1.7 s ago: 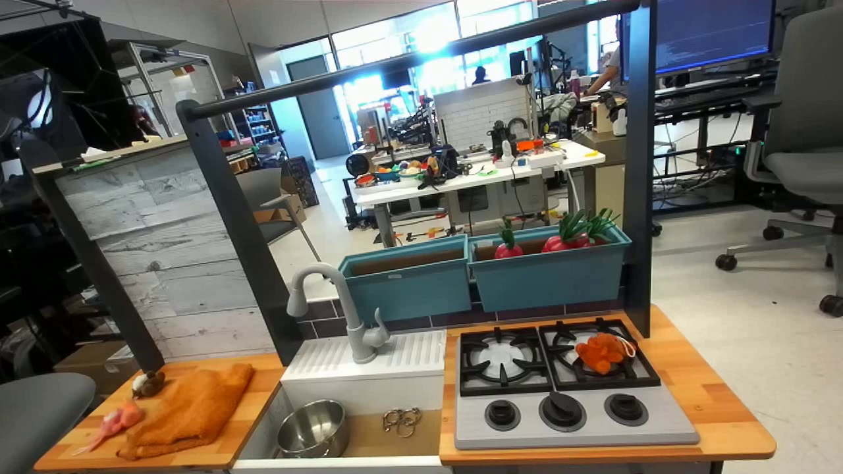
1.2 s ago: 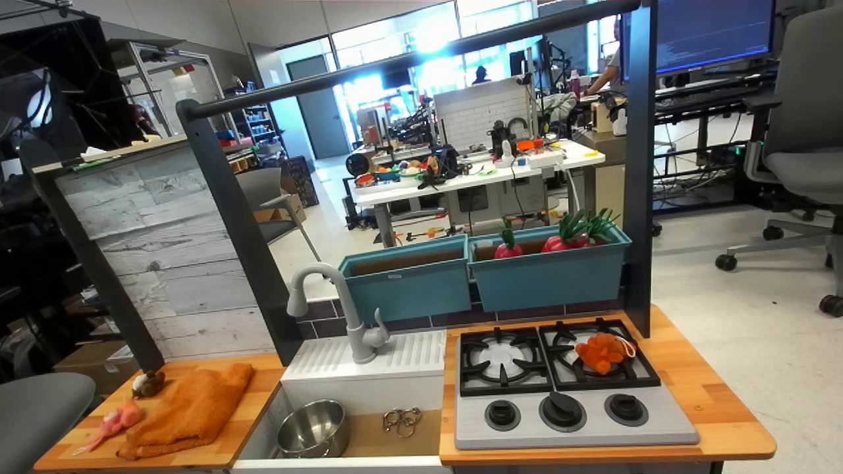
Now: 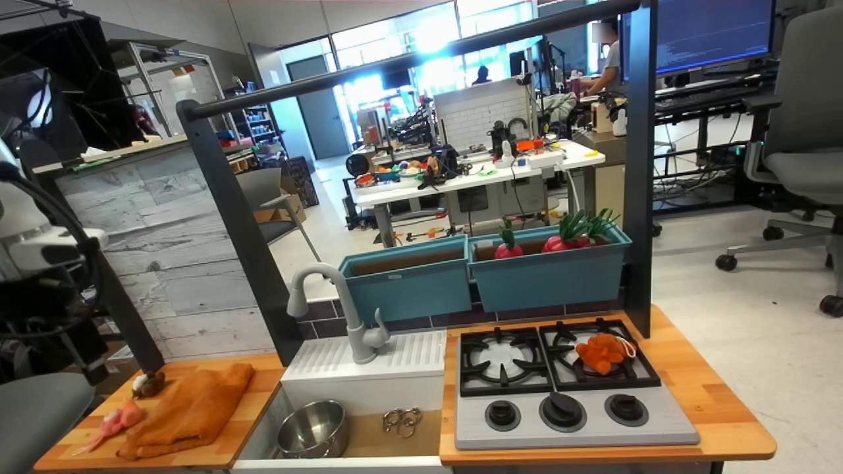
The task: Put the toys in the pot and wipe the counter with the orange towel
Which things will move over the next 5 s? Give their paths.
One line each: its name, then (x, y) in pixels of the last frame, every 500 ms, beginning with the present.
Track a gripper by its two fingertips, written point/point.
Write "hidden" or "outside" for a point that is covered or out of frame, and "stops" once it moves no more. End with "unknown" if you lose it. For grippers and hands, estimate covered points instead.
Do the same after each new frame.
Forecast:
pink plush toy: (117, 423) (117, 423) (117, 423) (116, 423) (115, 423) (118, 418) (165, 351) (231, 363) (293, 398) (292, 401) (308, 437)
gripper: (102, 378)/(67, 367) (136, 401)/(106, 390) (143, 403)/(113, 392) (130, 424)/(99, 411) (121, 430)/(106, 424) (112, 420)/(108, 419) (138, 353)/(135, 352) (268, 344)/(267, 342) (286, 406)/(285, 403) (284, 401)/(279, 391) (268, 391)/(254, 370)

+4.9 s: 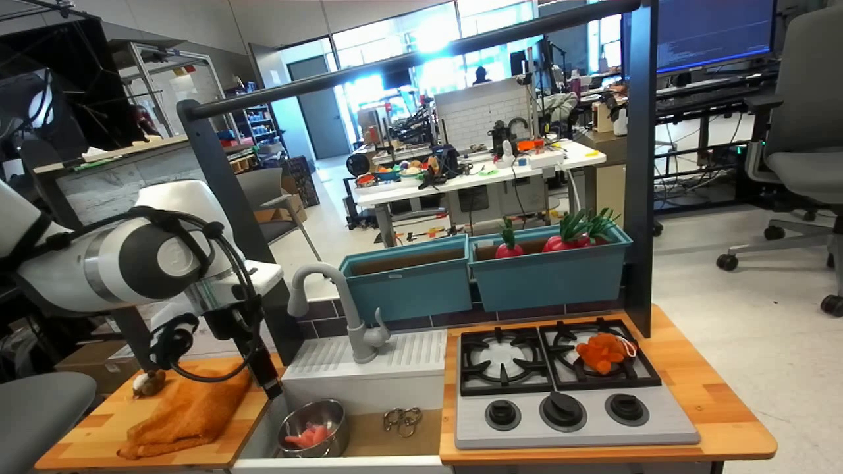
brown plush toy: (149, 384) (149, 384) (149, 384) (149, 384) (149, 384) (149, 384) (148, 381) (151, 376) (141, 359) (135, 331) (175, 325)
gripper: (276, 394)/(264, 374) (199, 365)/(174, 356) (159, 373)/(130, 367) (164, 370)/(136, 363) (158, 368)/(131, 360) (168, 386)/(141, 377) (161, 380)/(141, 374) (165, 373)/(161, 371) (149, 354)/(148, 353) (138, 313)/(138, 313) (181, 314)/(180, 314)

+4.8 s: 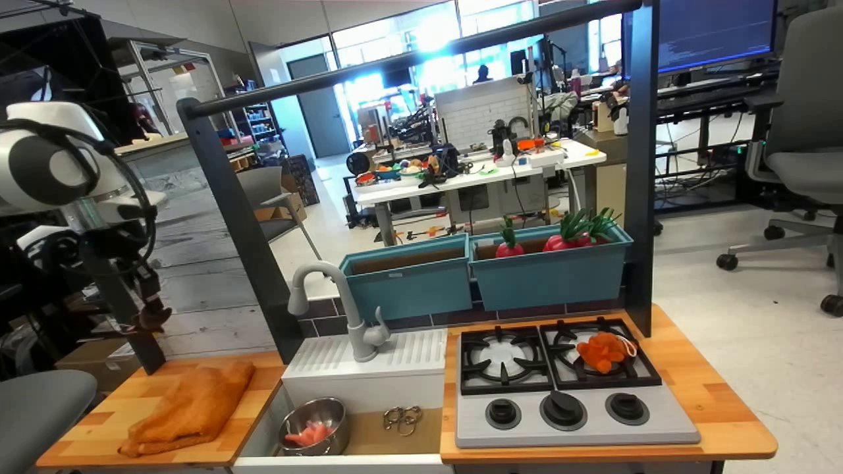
brown plush toy: (149, 320) (214, 334) (279, 360) (291, 389) (295, 418) (298, 433) stops
gripper: (159, 311)/(158, 311) (222, 323)/(222, 322) (289, 353)/(289, 353) (297, 379)/(298, 376) (282, 379)/(292, 357) (189, 375)/(212, 353) (185, 380)/(209, 357) (167, 332)/(178, 335) (195, 266)/(171, 288) (214, 276)/(184, 293) (198, 338)/(164, 350)

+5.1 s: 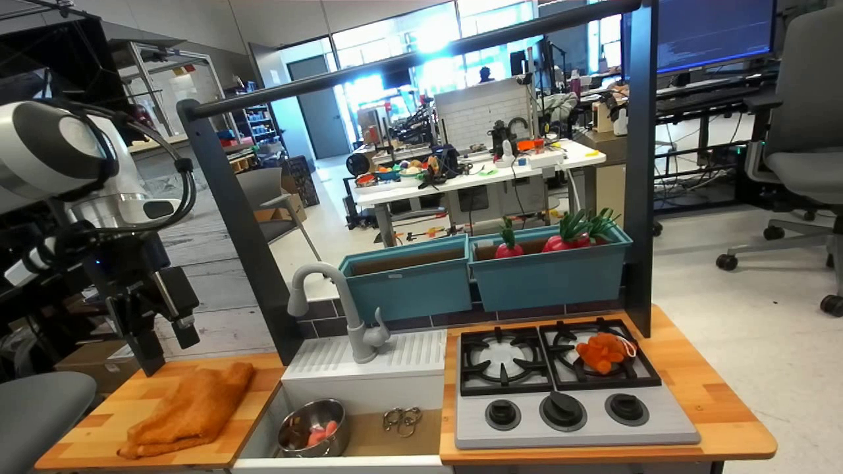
orange towel: (191, 411) (191, 411) (191, 411) (191, 411) (191, 411) (188, 411) (189, 406) (217, 394) (200, 408) (136, 421) (169, 390)
gripper: (194, 344)/(160, 356) (203, 336)/(170, 338) (190, 344)/(161, 339) (201, 355)/(173, 350) (210, 420)/(182, 412) (212, 424)/(184, 417) (201, 429)/(175, 423) (246, 406)/(229, 396) (216, 428)/(200, 418) (158, 444)/(136, 440) (199, 400)/(181, 393)

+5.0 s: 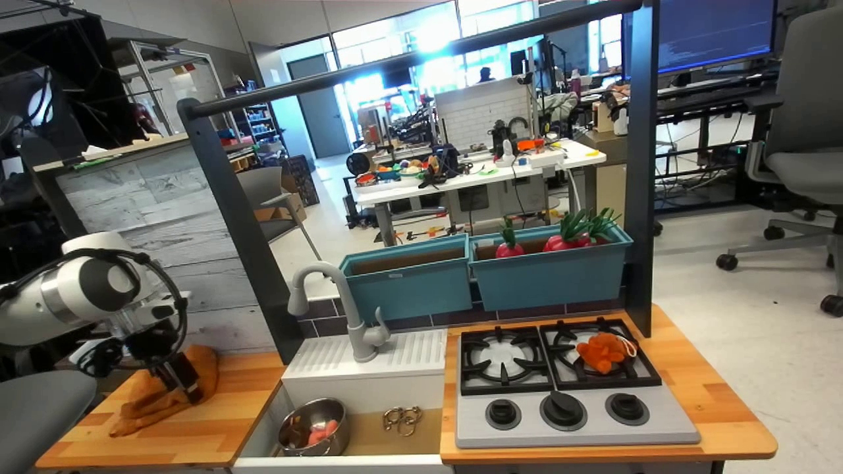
orange towel: (169, 390) (209, 393) (199, 405) (146, 412) (124, 414) (169, 406) (183, 411) (126, 431) (107, 434) (164, 425) (210, 417)
gripper: (199, 400)/(181, 393) (245, 415)/(236, 406) (217, 429)/(207, 421) (175, 423)/(156, 423) (156, 422)/(132, 424) (205, 420)/(187, 416) (223, 429)/(207, 424) (161, 452)/(137, 454) (136, 454)/(110, 459) (198, 443)/(180, 442) (253, 445)/(240, 435)

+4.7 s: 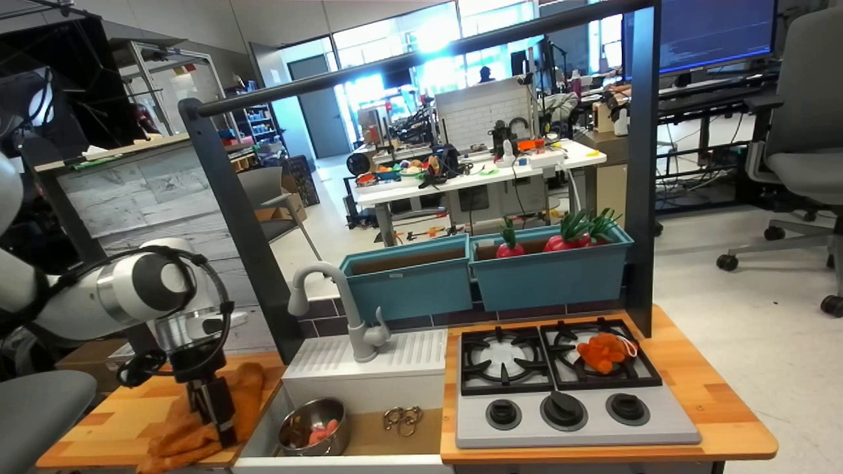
orange towel: (205, 421) (213, 414) (220, 407) stops
gripper: (233, 445)/(218, 438) (249, 437)/(235, 425) (206, 390)/(186, 380) (165, 355)/(143, 349) (191, 353)/(165, 363) (219, 339)/(192, 347) (226, 347)/(175, 354) (226, 351)/(168, 358) (288, 332)/(239, 331) (410, 320)/(366, 299) (475, 297)/(433, 268)

